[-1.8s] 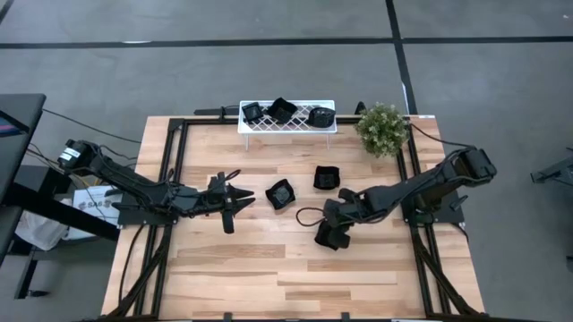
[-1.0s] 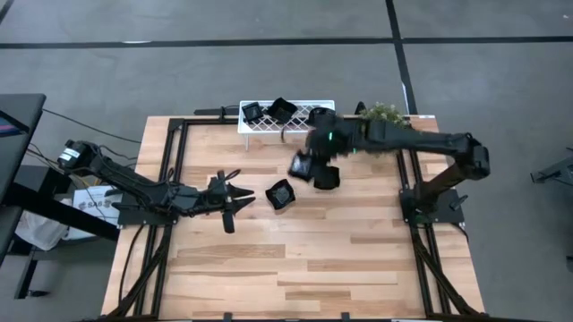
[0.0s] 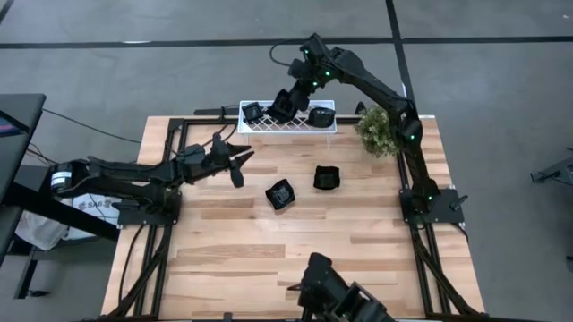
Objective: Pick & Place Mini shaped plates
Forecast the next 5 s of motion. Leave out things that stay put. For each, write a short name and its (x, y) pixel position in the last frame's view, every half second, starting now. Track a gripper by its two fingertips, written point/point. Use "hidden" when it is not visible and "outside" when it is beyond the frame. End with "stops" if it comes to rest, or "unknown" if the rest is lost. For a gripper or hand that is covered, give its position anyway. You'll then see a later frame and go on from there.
black square mini plate: (327, 177) (327, 177) (327, 177) (327, 177) (327, 177) (327, 177) (327, 177) (327, 177) (327, 175) (322, 171) (315, 161)
robot's right gripper: (290, 95)/(290, 95) (285, 97)/(285, 97) (287, 95)/(289, 89) (307, 117)/(306, 113) (326, 172)/(325, 168) (324, 188)/(323, 182) (326, 189)/(325, 177) (328, 187)/(328, 182) (330, 184)/(330, 183) (326, 179)/(326, 178) (322, 173)/(322, 173)

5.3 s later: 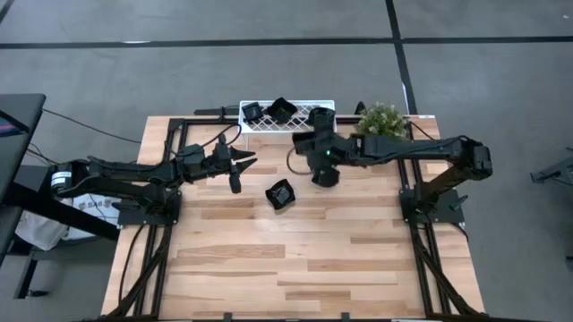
black square mini plate: (304, 143) (281, 106) (258, 109) (253, 111) stops
robot's right gripper: (310, 154)/(310, 154) (289, 119)/(289, 119) (279, 115)/(279, 115) (283, 115)/(283, 114) (283, 118)/(285, 108) (288, 130)/(289, 120) (314, 164)/(314, 154) (320, 188)/(320, 179) (325, 190)/(324, 183) stops

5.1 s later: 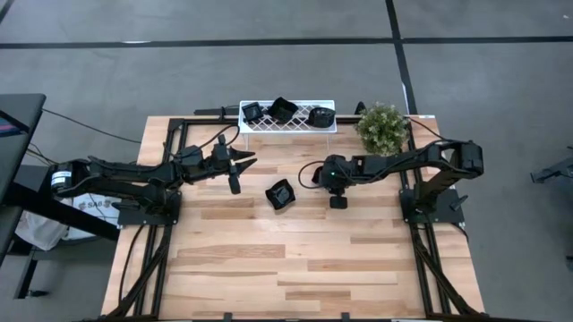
black oval mini plate: (326, 177) (325, 175) (318, 172) (315, 157) (316, 131) (318, 123) (321, 116) stops
robot's right gripper: (324, 188)/(324, 185) (325, 184)/(325, 184) (318, 181)/(318, 181) (318, 170)/(318, 170) (320, 138)/(320, 138) (325, 122)/(325, 122) (324, 125)/(324, 125) (323, 125)/(323, 123) (320, 126)/(320, 123) (303, 160)/(302, 157) (297, 185)/(295, 183)

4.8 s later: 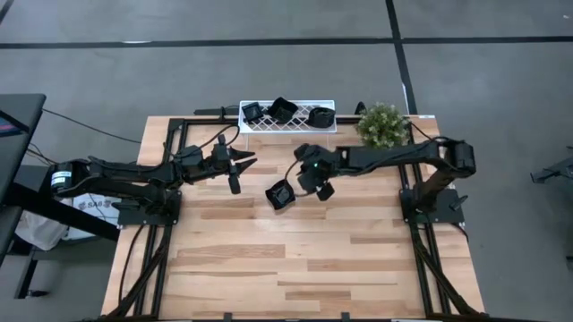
robot's right gripper: (299, 176)/(297, 174) (295, 195)/(294, 192) (296, 199)/(294, 197) (296, 200)/(292, 197) (294, 195)/(290, 192) stops

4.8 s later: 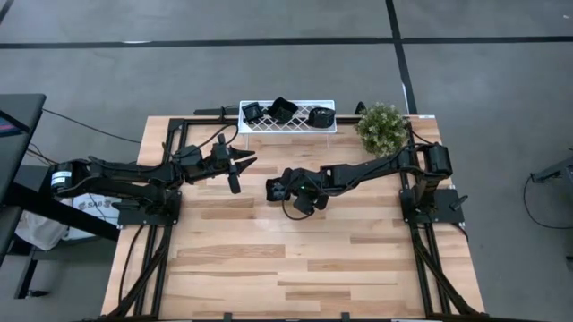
robot's right gripper: (292, 194)/(289, 192) (291, 194)/(287, 191) (291, 193)/(287, 191) (302, 187)/(299, 184) (294, 178)/(291, 176) (292, 185)/(289, 182) (292, 188)/(289, 186) stops

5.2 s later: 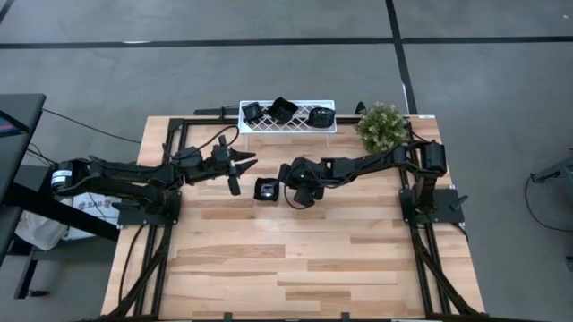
robot's left gripper: (256, 155)/(257, 160) (254, 158)/(256, 163) (236, 184)/(236, 189) (232, 189)/(231, 194) stops
robot's right gripper: (289, 187)/(285, 185) (285, 193)/(281, 191) (289, 195)/(285, 192) (287, 193)/(284, 189) (278, 195)/(276, 190) (268, 192)/(266, 187) (275, 198)/(273, 193) stops

